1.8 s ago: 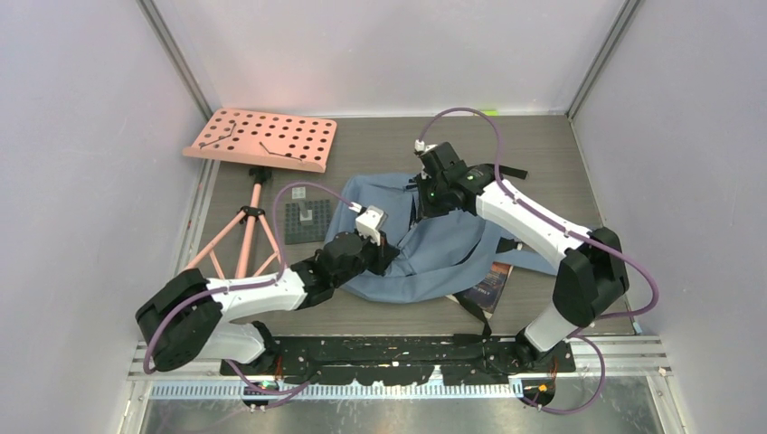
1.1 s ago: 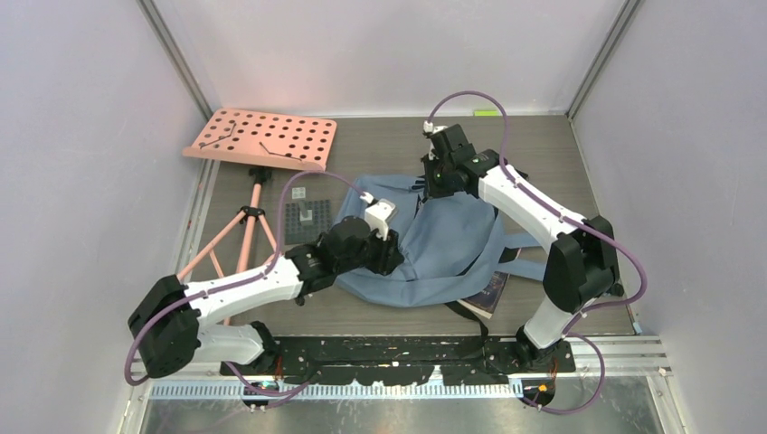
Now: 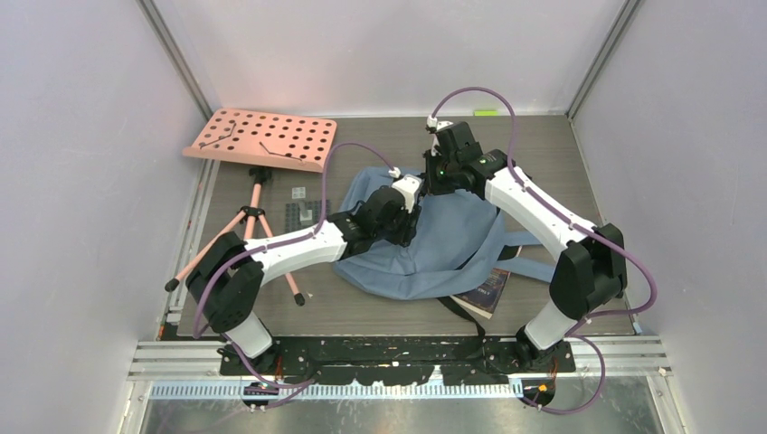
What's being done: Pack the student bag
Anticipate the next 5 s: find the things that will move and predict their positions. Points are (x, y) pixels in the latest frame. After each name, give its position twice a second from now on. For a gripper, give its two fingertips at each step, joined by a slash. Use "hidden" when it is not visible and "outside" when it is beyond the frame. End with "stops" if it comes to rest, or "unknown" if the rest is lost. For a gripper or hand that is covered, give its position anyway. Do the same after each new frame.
blue backpack: (421, 236) (421, 237) (419, 244) (415, 250) (412, 254) (416, 248) (417, 247) (409, 254) (403, 259) (397, 264) (393, 270)
robot's left gripper: (402, 225)/(414, 231) (409, 234)/(411, 234) (402, 245)/(404, 246) (401, 251)/(402, 252) (391, 259)/(396, 263) (402, 223)/(418, 232) (410, 227)/(411, 227) (399, 238)/(400, 238) (388, 236)/(389, 237) (386, 248)/(387, 249) (387, 261)/(388, 261)
robot's right gripper: (426, 189)/(426, 189) (435, 189)/(435, 189) (432, 193)/(432, 193) (428, 191)/(428, 191) (427, 192)/(427, 192) (421, 186)/(421, 186) (424, 187)/(424, 187) (428, 186)/(428, 186) (424, 199)/(424, 199) (436, 180)/(458, 177) (424, 193)/(443, 189)

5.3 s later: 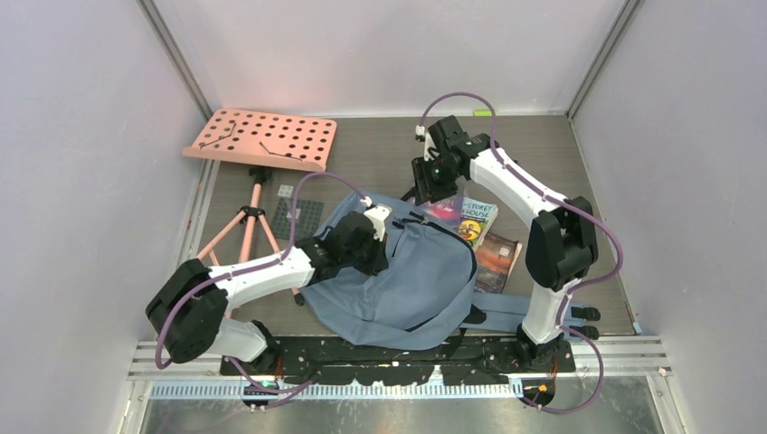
blue backpack: (391, 273) (391, 273) (391, 273) (390, 275) (390, 277) (390, 279) (388, 275) (386, 269) (383, 261) (380, 250) (381, 249)
dark gray studded plate: (296, 219) (296, 219) (296, 219) (296, 219) (296, 219) (296, 219) (296, 219) (295, 218) (290, 214) (286, 206) (285, 205)
robot's left gripper: (386, 264)/(387, 265) (386, 265)/(387, 266) (386, 265)/(387, 266) (384, 266)/(386, 266) (379, 263)/(380, 264) (391, 237)/(410, 244) (407, 237)/(409, 238) (400, 224)/(401, 224) (393, 215)/(394, 215) (392, 203)/(394, 203) (392, 188)/(413, 188)
robot's right gripper: (417, 204)/(430, 202) (412, 210)/(420, 209) (410, 216)/(416, 215) (413, 215)/(413, 215) (429, 217)/(429, 217) (432, 225)/(432, 225) (432, 224)/(432, 224) (444, 225)/(444, 225) (454, 243)/(454, 243) (463, 253)/(463, 253) (460, 256)/(460, 256)

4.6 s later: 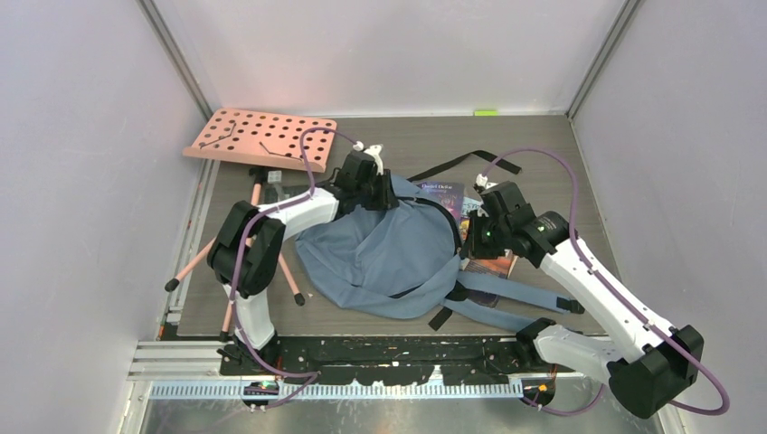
blue backpack: (380, 249) (381, 249) (383, 250) (383, 250) (385, 249) (386, 244) (385, 235) stops
light blue illustrated paperback: (470, 224) (470, 224) (470, 224) (470, 224) (470, 224) (469, 223) (467, 215) (462, 203) stops
robot's left gripper: (389, 202)/(397, 202) (403, 190)/(424, 190) (434, 231)/(456, 230) (444, 236)/(467, 236) (458, 243)/(459, 243) (461, 226)/(462, 226) (450, 200)/(451, 200) (434, 179)/(435, 178) (416, 187)/(436, 190) (415, 240)/(432, 246) (418, 252)/(428, 256)
robot's right gripper: (462, 254)/(462, 254) (460, 256)/(460, 256) (461, 258)/(461, 258) (461, 259)/(461, 259) (461, 259)/(461, 259) (456, 254)/(456, 254) (425, 266)/(425, 266) (397, 271)/(397, 271) stops

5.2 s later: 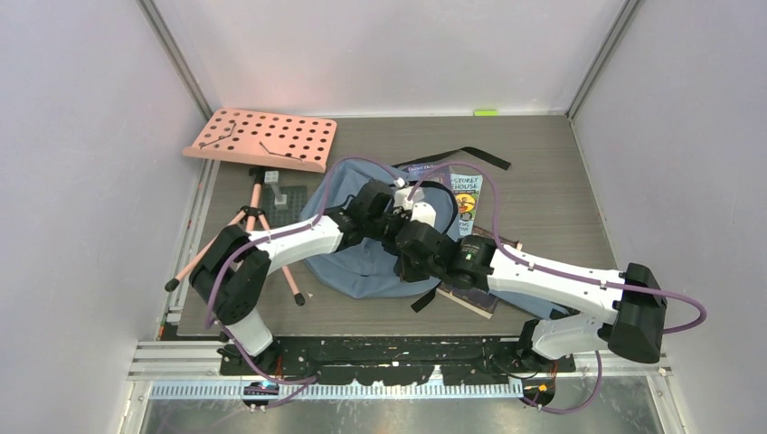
blue backpack: (383, 230) (387, 233) (397, 229) (403, 226) (402, 225) (402, 225) (399, 229) stops
robot's left gripper: (420, 256)/(427, 259) (438, 249)/(439, 249) (455, 232)/(456, 232) (459, 216)/(460, 216) (454, 211)/(455, 211) (430, 206)/(431, 206) (385, 226)/(386, 226) (365, 228)/(388, 228) (408, 224)/(429, 228) (423, 232)/(445, 241) (414, 232)/(415, 232)
robot's right gripper: (397, 269)/(397, 269) (407, 264)/(407, 264) (412, 267)/(412, 267) (399, 262)/(399, 262) (389, 266)/(389, 266) (382, 263)/(409, 256) (444, 223)/(475, 226) (451, 224)/(481, 228) (447, 221)/(477, 224) (444, 215)/(473, 220) (448, 216)/(479, 221)

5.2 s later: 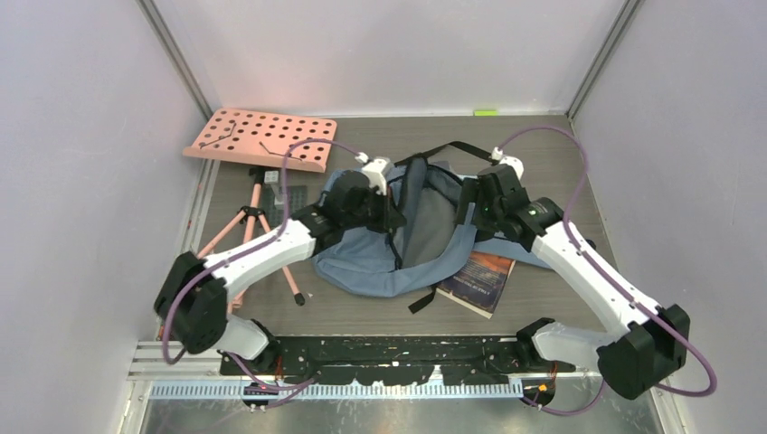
blue backpack: (397, 229) (383, 221) (379, 226) (379, 227) (378, 227) (376, 230) stops
light blue illustrated paperback: (461, 203) (461, 203) (461, 203) (461, 203) (460, 203) (483, 176) (517, 181) (519, 208) (507, 206) (503, 199) (501, 196)
robot's left gripper: (403, 219)/(404, 219) (355, 193)/(357, 193) (361, 208)/(362, 208) (364, 209)/(365, 209) (364, 210)/(365, 210) (360, 213)/(361, 213) (354, 218)/(355, 218) stops
robot's right gripper: (460, 215)/(493, 221) (480, 208)/(510, 221) (469, 200)/(490, 215) (466, 192)/(478, 206) (465, 196)/(467, 199) (487, 173)/(491, 176) (537, 155)/(543, 156) (511, 178)/(518, 177) (502, 182)/(508, 180) (498, 169)/(504, 167) (496, 168)/(502, 166)

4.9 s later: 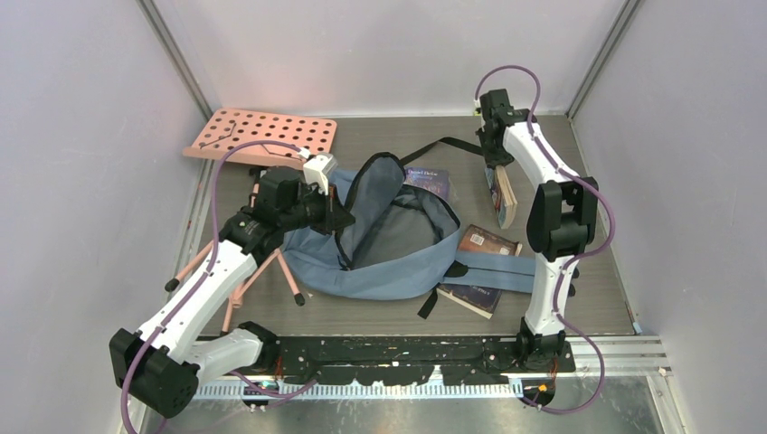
light blue illustrated paperback: (501, 195) (506, 199) (507, 201) (471, 193) (416, 200) (397, 224) (391, 222) (385, 226) (383, 229) (373, 230) (369, 230)
robot's right gripper: (496, 168)/(501, 166) (494, 179)/(506, 177) (500, 182)/(507, 182) (488, 146)/(494, 149) (415, 190)/(419, 194) (400, 213)/(405, 217) (389, 209)/(392, 213) (379, 210)/(386, 217) (394, 217)/(408, 226) (374, 219)/(381, 221) (369, 218)/(381, 221)

